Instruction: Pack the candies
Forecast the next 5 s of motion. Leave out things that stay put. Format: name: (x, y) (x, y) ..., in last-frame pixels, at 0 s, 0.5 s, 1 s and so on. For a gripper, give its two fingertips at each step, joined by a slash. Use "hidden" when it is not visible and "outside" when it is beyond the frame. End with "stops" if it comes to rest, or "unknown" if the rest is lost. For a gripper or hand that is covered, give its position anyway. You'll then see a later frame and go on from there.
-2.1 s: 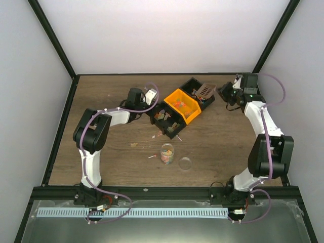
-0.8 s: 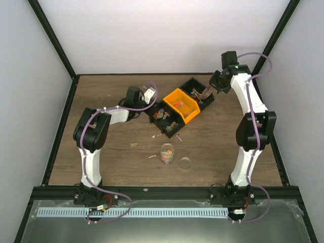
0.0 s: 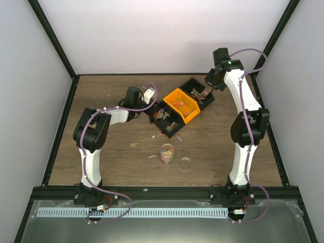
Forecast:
brown slotted scoop: (207, 91) (208, 98) (206, 97) (205, 96) (205, 97) (198, 91) (198, 92) (196, 94) stops
orange candy bin: (182, 105) (182, 105) (182, 106) (182, 107) (182, 107) (176, 98) (177, 100) (177, 104) stops
black bin of lollipops: (196, 94) (196, 93) (197, 94) (197, 95) (197, 95) (189, 85) (189, 87) (189, 90) stops
black bin of gummy candies: (166, 119) (166, 119) (166, 120) (167, 120) (167, 120) (163, 112) (164, 114) (164, 119) stops
robot's left gripper: (158, 104)/(159, 104) (158, 104)/(159, 104) (159, 104)/(160, 105) (159, 105)/(160, 105) (159, 104)/(160, 105) (154, 99)/(155, 100) (154, 99)/(155, 100) (156, 106)/(160, 111) (155, 84)/(162, 90) (162, 87)/(170, 92) (164, 94)/(170, 98)
robot's right gripper: (212, 85)/(213, 86) (213, 92)/(214, 93) (208, 94)/(209, 94) (204, 91)/(204, 91) (207, 94)/(208, 95) (201, 88)/(201, 89) (201, 90)/(202, 90) (200, 93)/(201, 94) stops

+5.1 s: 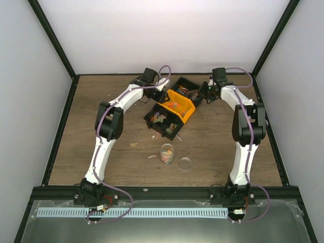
brown slotted scoop: (195, 94) (197, 97) (199, 99) (200, 102) (195, 98) (191, 95) (193, 96) (192, 94) (189, 93) (190, 94) (192, 96)
black bin of gummy candies: (164, 121) (163, 121) (161, 121) (159, 121) stops
robot's left gripper: (164, 96)/(169, 99) (165, 97)/(166, 98) (165, 97)/(166, 98) (167, 98)/(168, 99) (160, 94)/(162, 95) (163, 96)/(164, 96) stops
robot's right gripper: (198, 94)/(199, 95) (197, 95)/(198, 95) (200, 96)/(201, 97) (203, 98)/(204, 99) (197, 93)/(198, 94) (191, 95)/(192, 95) (194, 94)/(195, 94) (195, 96)/(196, 97) (191, 96)/(192, 97) (193, 97)/(193, 98) (196, 100)/(197, 101)

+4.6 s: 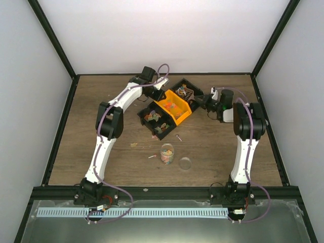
brown slotted scoop: (190, 95) (192, 96) (194, 97) (188, 93) (185, 94) (183, 98) (181, 113) (180, 127) (181, 135) stops
robot's right gripper: (194, 98)/(194, 99) (197, 101)/(197, 101) (199, 102)/(199, 102) (199, 96)/(199, 97) (195, 96)/(195, 97) (196, 99)/(196, 100) (194, 114)/(194, 114) (194, 128)/(194, 129) (194, 136)/(194, 136) (196, 136)/(196, 136) (197, 133)/(197, 133)

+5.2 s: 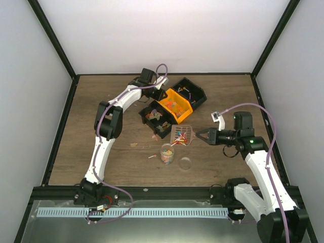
brown slotted scoop: (183, 135) (181, 137) (180, 136) (181, 133) (182, 133) (180, 136) (180, 136) (178, 137) (176, 138) (178, 137) (178, 135)
robot's right gripper: (196, 134)/(197, 134) (195, 135)/(195, 135) (192, 135)/(193, 135) (193, 133)/(194, 133) (194, 131)/(195, 131) (192, 135)/(193, 134) (192, 134)/(193, 134) (188, 136)/(188, 135) (188, 134)/(189, 134) (186, 135)/(187, 135) (186, 132)/(187, 132)

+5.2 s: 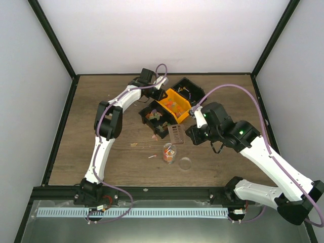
brown slotted scoop: (178, 134) (188, 116) (182, 105) (185, 104) (186, 109) (182, 109) (182, 110) (182, 110) (181, 111) (173, 104) (169, 102)
robot's right gripper: (186, 132)/(188, 132) (195, 118)/(196, 117) (190, 103)/(191, 104) (192, 100)/(193, 101) (191, 104)/(192, 104) (186, 102)/(187, 103) (185, 103)/(186, 104) (180, 104)/(181, 105) (186, 107)/(187, 107) (178, 105)/(178, 105) (173, 105)/(174, 106)

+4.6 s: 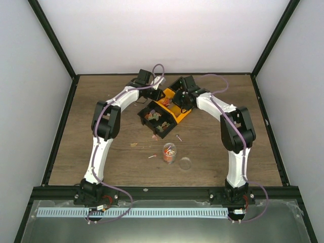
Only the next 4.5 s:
brown slotted scoop: (171, 102) (169, 103) (169, 104) (171, 107) (172, 107) (173, 108) (172, 108) (168, 111) (171, 112) (173, 112)
robot's right gripper: (175, 104)/(176, 104) (174, 107)/(174, 108) (175, 109)/(175, 109) (177, 111)/(178, 112) (179, 112)/(180, 113) (182, 115)/(182, 115) (182, 113)/(182, 114) (179, 115)/(179, 116) (180, 117)/(180, 118) (188, 116)/(188, 117)

